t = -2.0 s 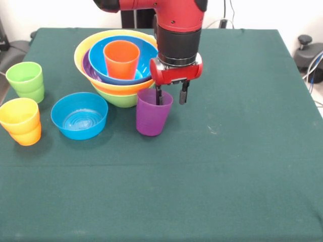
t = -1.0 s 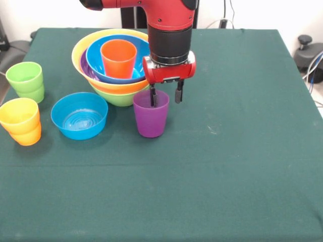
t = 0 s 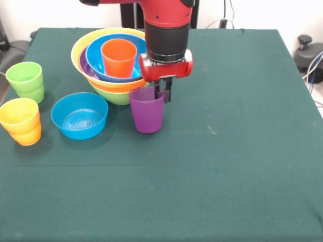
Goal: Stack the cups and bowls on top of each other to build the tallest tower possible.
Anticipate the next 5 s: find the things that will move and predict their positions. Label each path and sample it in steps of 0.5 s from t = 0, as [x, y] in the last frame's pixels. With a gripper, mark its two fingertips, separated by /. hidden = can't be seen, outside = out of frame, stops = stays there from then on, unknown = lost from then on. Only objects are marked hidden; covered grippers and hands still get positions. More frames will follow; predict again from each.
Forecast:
purple plastic cup: [147, 110] [147, 109] [148, 106] [149, 94] [151, 79] [154, 70] [154, 64] [146, 57] [130, 45] [124, 45] [138, 45]
orange plastic cup: [119, 58] [119, 58] [119, 57] [117, 52] [127, 59] [120, 57] [125, 57] stops
robot gripper: [157, 100]/[167, 102] [156, 99]/[165, 100] [157, 95]/[166, 96] [159, 82]/[168, 84] [164, 65]/[172, 71] [167, 56]/[176, 63] [168, 50]/[177, 57] [160, 42]/[169, 50] [144, 30]/[152, 39] [138, 29]/[146, 38] [151, 29]/[159, 38]

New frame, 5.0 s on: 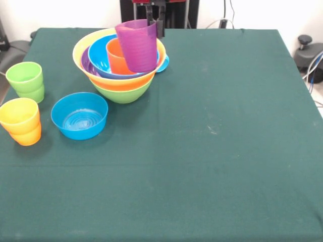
purple plastic cup: [138, 45] [144, 43] [141, 40] [139, 39] [142, 36] [147, 34] [148, 33] [145, 30] [142, 26] [138, 23] [135, 23]
robot gripper: [151, 29]/[159, 38] [156, 28]/[165, 36] [153, 25]/[162, 33] [150, 23]/[159, 30] [153, 20]/[162, 28] [158, 17]/[167, 26] [159, 15]/[168, 23] [155, 13]/[165, 21] [151, 8]/[161, 16] [148, 5]/[158, 12] [145, 5]/[154, 13]

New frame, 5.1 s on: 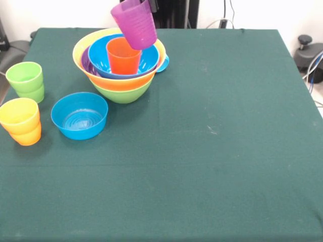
purple plastic cup: [135, 23] [130, 27] [128, 29] [126, 33] [118, 34] [110, 24] [96, 8] [101, 2] [108, 2] [113, 9] [120, 12]
robot gripper: [144, 5]/[154, 13] [138, 9]/[148, 17] [136, 10]/[146, 19] [133, 15]/[144, 22] [125, 16]/[136, 23] [116, 8]/[126, 13] [102, 0]/[113, 0] [108, 0]/[118, 0] [115, 0]/[125, 0] [119, 0]/[129, 0] [125, 0]/[134, 0]

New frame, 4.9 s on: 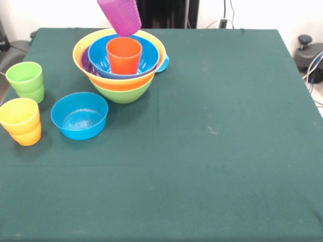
purple plastic cup: [120, 12] [120, 11] [113, 16] [117, 24] [125, 33] [123, 31] [119, 24] [113, 14] [117, 5] [120, 1] [127, 4]
orange plastic cup: [124, 57] [124, 57] [124, 57] [127, 56] [125, 53] [127, 53] [122, 53] [130, 52] [128, 52] [125, 52] [124, 52]
robot gripper: [125, 0]/[134, 0] [124, 0]/[133, 0] [117, 0]/[126, 2] [120, 8]/[128, 9] [127, 18]/[135, 19] [126, 17]/[134, 18] [123, 9]/[131, 10] [117, 0]/[126, 0] [121, 0]/[130, 0] [124, 0]/[133, 0] [131, 0]/[141, 0]

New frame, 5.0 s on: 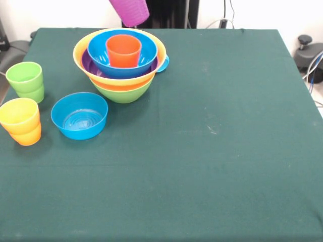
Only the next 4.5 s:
purple plastic cup: [127, 4] [134, 8] [136, 13] [137, 20] [138, 24] [136, 27] [131, 27] [126, 22] [122, 22] [118, 25]
robot gripper: [131, 0]/[141, 0] [139, 0]/[149, 0] [140, 0]/[150, 0] [142, 1]/[152, 6] [144, 4]/[154, 10] [142, 6]/[152, 13] [137, 7]/[147, 13] [132, 2]/[142, 8] [127, 2]/[137, 8] [123, 6]/[133, 11]

